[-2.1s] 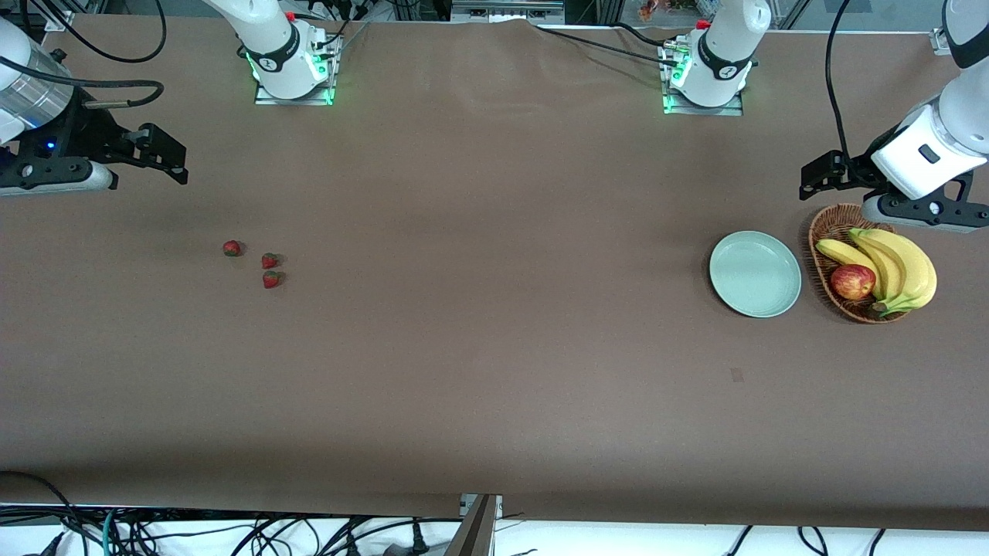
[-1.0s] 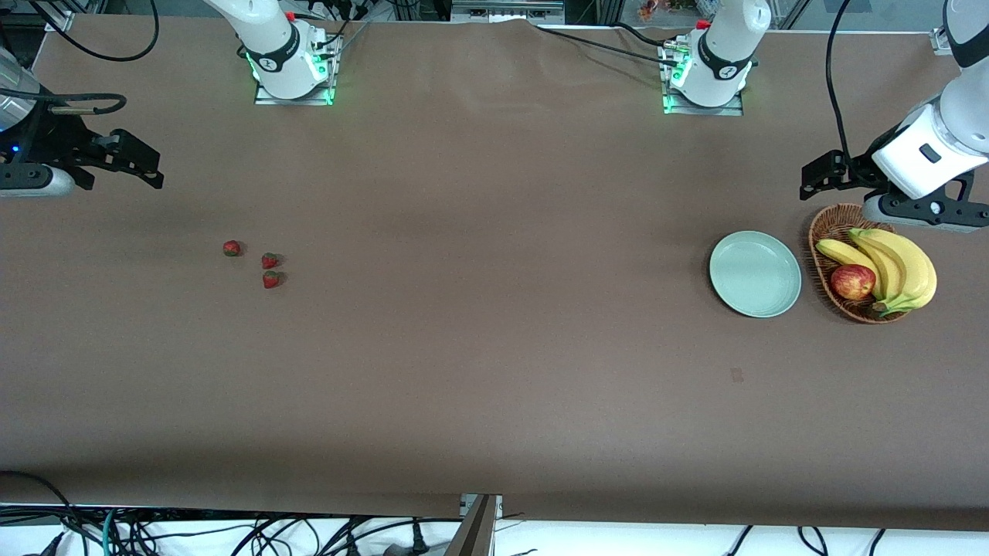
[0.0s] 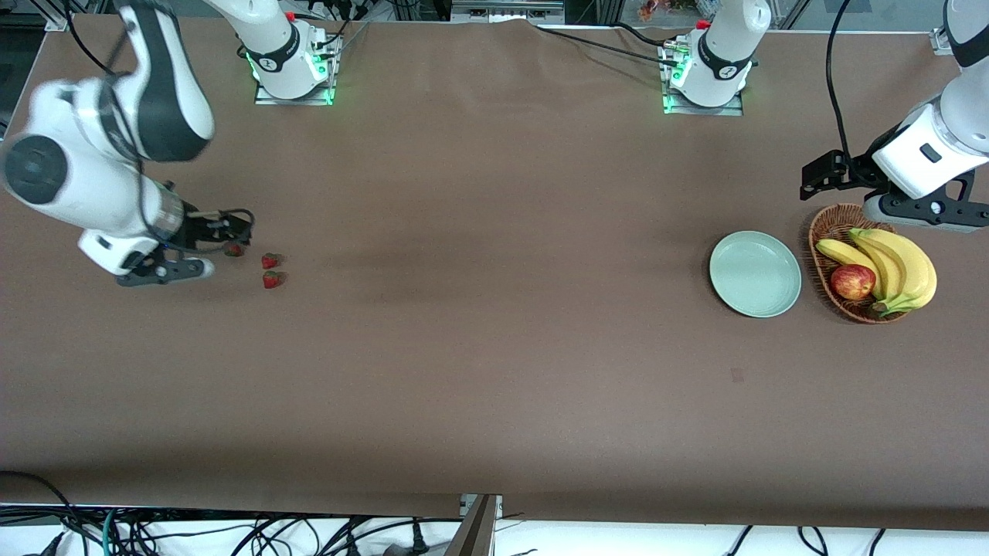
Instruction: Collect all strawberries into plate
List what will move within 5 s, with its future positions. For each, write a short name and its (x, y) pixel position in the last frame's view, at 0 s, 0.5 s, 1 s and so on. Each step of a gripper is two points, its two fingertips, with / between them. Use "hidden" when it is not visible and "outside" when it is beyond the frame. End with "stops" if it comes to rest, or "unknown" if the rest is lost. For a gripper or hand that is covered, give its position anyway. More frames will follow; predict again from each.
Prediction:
red strawberry: (272, 280) (272, 280) hidden hidden hidden hidden hidden hidden (592, 258) stops
robot's left gripper: (804, 194)/(862, 202) (804, 194)/(862, 202) (804, 194)/(863, 202) (804, 194)/(863, 202) (804, 194)/(863, 202) (803, 194)/(862, 202) (804, 194)/(862, 202) (804, 194)/(863, 202) (808, 195)/(867, 202) (798, 207)/(854, 214) (701, 233)/(752, 235)
robot's right gripper: (197, 249)/(246, 243) (247, 279)/(287, 271) (261, 286)/(291, 280) (270, 284)/(284, 281) (288, 290)/(301, 287) (411, 301)/(424, 301) (545, 279)/(556, 282) (575, 261)/(597, 266) (515, 282)/(549, 292) (365, 296)/(410, 295) (262, 269)/(303, 266)

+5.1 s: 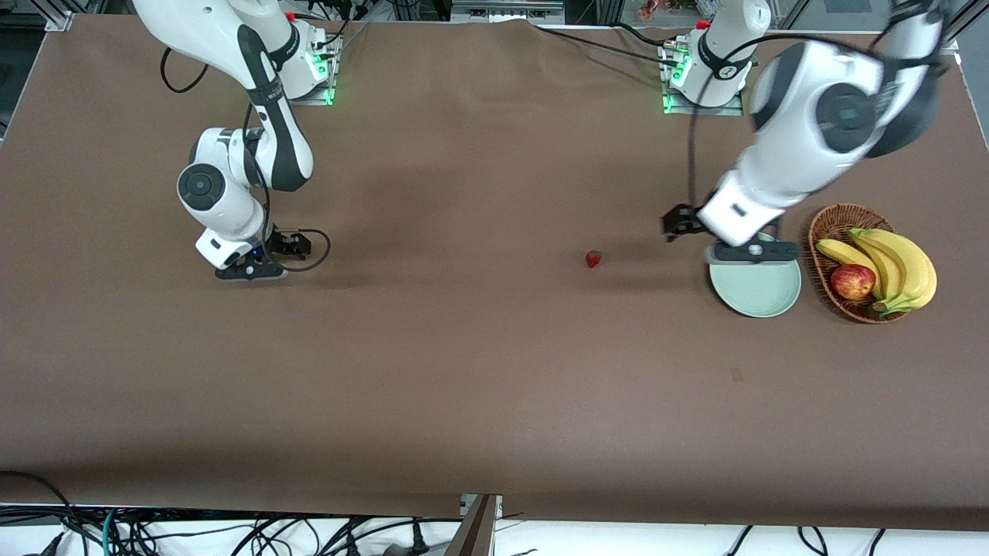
red strawberry: (592, 258) (592, 258) (592, 258) hidden hidden hidden hidden hidden hidden hidden (759, 252)
red strawberry: hidden (270, 261) (270, 261) (270, 261) (273, 263) (292, 276) (356, 286) (444, 285) (529, 268) (572, 257) (573, 262)
robot's left gripper: (670, 237)/(719, 237) (585, 257)/(627, 252) (577, 248)/(616, 245) (578, 260)/(616, 256) (582, 264)/(608, 260) (589, 260)/(603, 258) (625, 272)/(640, 269) (753, 275)/(769, 275) (773, 275)/(788, 277) (763, 272)/(789, 276) (772, 276)/(816, 283)
robot's right gripper: (260, 259)/(300, 257) (243, 251)/(281, 250) (248, 256)/(281, 257) (260, 259)/(285, 260) (266, 261)/(279, 261) (287, 272)/(300, 272) (347, 285)/(361, 285) (436, 283)/(450, 285) (536, 271)/(547, 275) (568, 247)/(594, 257) (492, 269)/(529, 283)

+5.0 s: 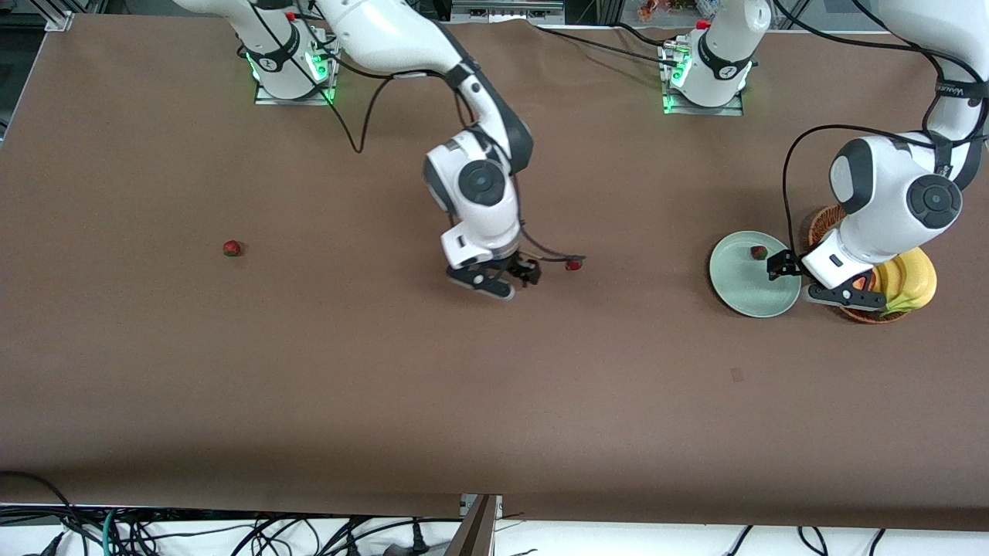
robot's left gripper: (772, 276)/(816, 282) (675, 272)/(718, 271) (584, 256)/(625, 250) (560, 268)/(599, 261) (559, 268)/(587, 262) (566, 265)/(579, 262) (614, 270)/(630, 266) (748, 276)/(764, 276) (772, 272)/(788, 274) (763, 273)/(796, 279) (778, 269)/(824, 277)
robot's right gripper: (487, 270)/(524, 284) (350, 285)/(393, 288) (230, 275)/(273, 271) (197, 256)/(236, 251) (211, 251)/(243, 248) (219, 251)/(245, 247) (226, 251)/(239, 249) (271, 288)/(285, 286) (411, 309)/(426, 309) (527, 287)/(540, 290) (573, 261)/(600, 271)

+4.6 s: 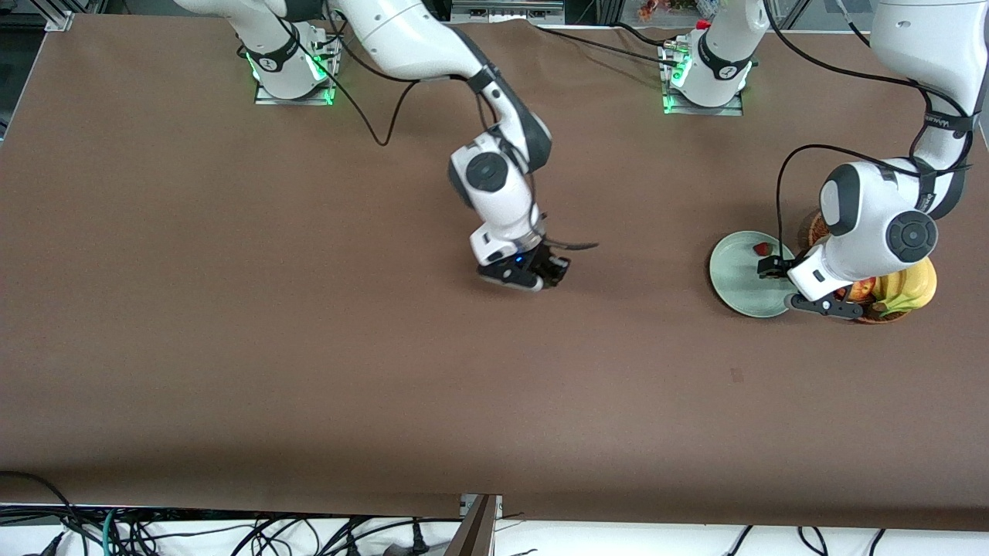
red strawberry: hidden hidden (584, 303) (584, 303) (584, 303) hidden hidden hidden hidden (756, 284) (738, 271)
robot's left gripper: (763, 274)/(800, 280) (777, 267)/(823, 276) (714, 263)/(759, 268) (639, 259)/(682, 258) (575, 285)/(614, 275) (560, 303)/(597, 291) (566, 304)/(588, 297) (573, 304)/(586, 299) (638, 297)/(653, 294) (740, 277)/(756, 278) (741, 270)/(755, 272)
robot's right gripper: (541, 281)/(553, 284) (571, 262)/(601, 274) (512, 275)/(552, 288) (408, 275)/(454, 290) (295, 246)/(348, 255) (206, 211)/(261, 214) (173, 193)/(230, 188) (154, 196)/(214, 192) (133, 200)/(196, 197) (128, 207)/(191, 205) (128, 207)/(191, 205)

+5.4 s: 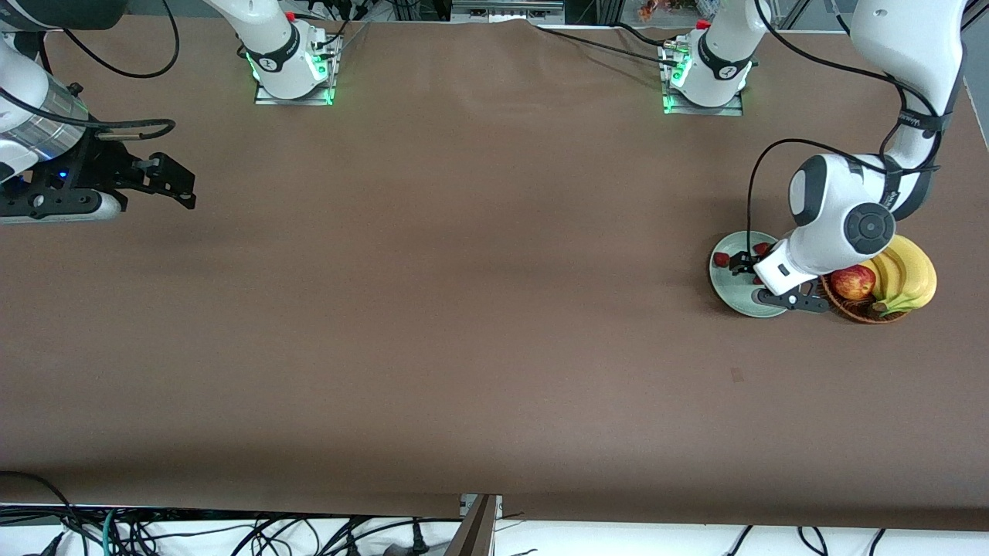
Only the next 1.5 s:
robot's left gripper: (736, 271)/(768, 277) (776, 246)/(825, 253) (800, 201)/(857, 211) (823, 183)/(884, 191)

